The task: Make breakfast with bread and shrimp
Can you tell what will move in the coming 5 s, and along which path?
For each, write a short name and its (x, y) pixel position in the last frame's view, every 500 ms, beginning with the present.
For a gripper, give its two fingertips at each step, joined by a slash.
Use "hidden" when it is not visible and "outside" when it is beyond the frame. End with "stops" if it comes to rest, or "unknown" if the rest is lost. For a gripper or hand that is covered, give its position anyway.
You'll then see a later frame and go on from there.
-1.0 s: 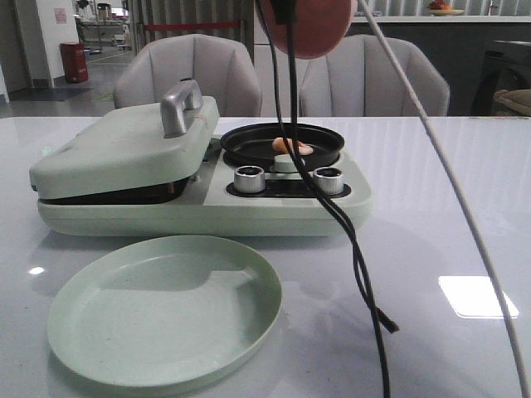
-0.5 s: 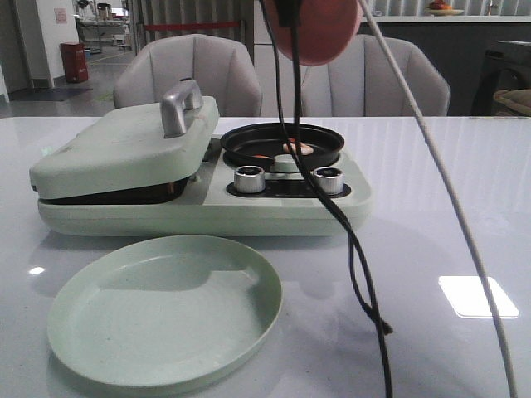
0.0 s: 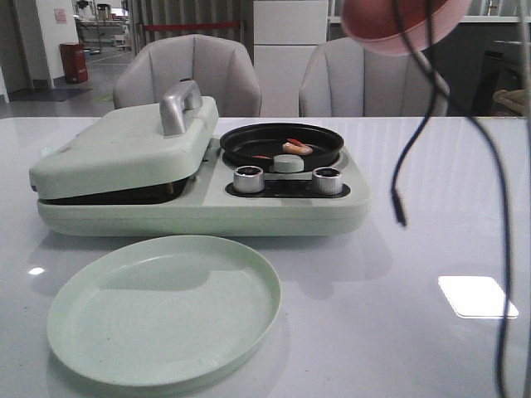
pink bowl: (405, 12) (432, 78) (458, 145) (478, 201) (473, 215) stops
robot's right gripper: outside outside outside (519, 201)/outside (502, 209)/outside (482, 101)/(526, 105) outside outside stops

